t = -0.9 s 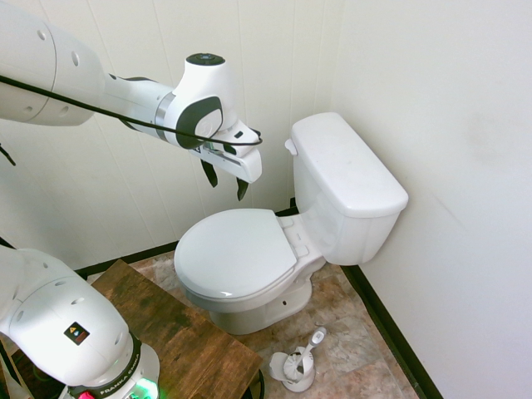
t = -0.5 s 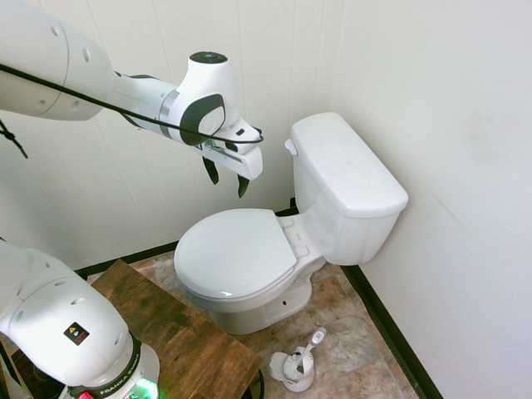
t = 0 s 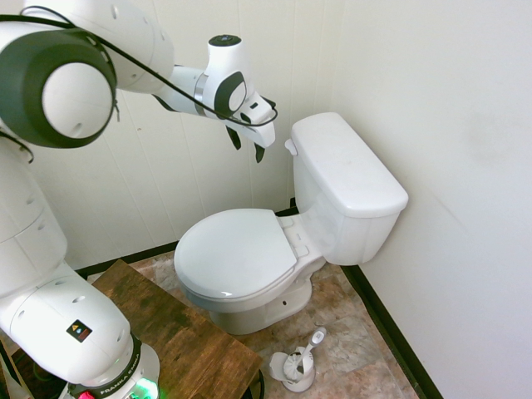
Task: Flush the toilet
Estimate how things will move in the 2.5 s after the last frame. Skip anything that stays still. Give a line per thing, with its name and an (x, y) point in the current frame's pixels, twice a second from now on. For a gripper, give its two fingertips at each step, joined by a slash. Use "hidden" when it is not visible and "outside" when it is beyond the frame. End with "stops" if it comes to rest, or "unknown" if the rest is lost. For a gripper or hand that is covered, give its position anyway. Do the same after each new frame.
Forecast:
robot gripper: (238, 150)/(258, 163) (254, 144)/(269, 155) (270, 139)/(280, 146) (284, 137)/(289, 142) (288, 143)/(291, 144) (288, 146)/(290, 148)

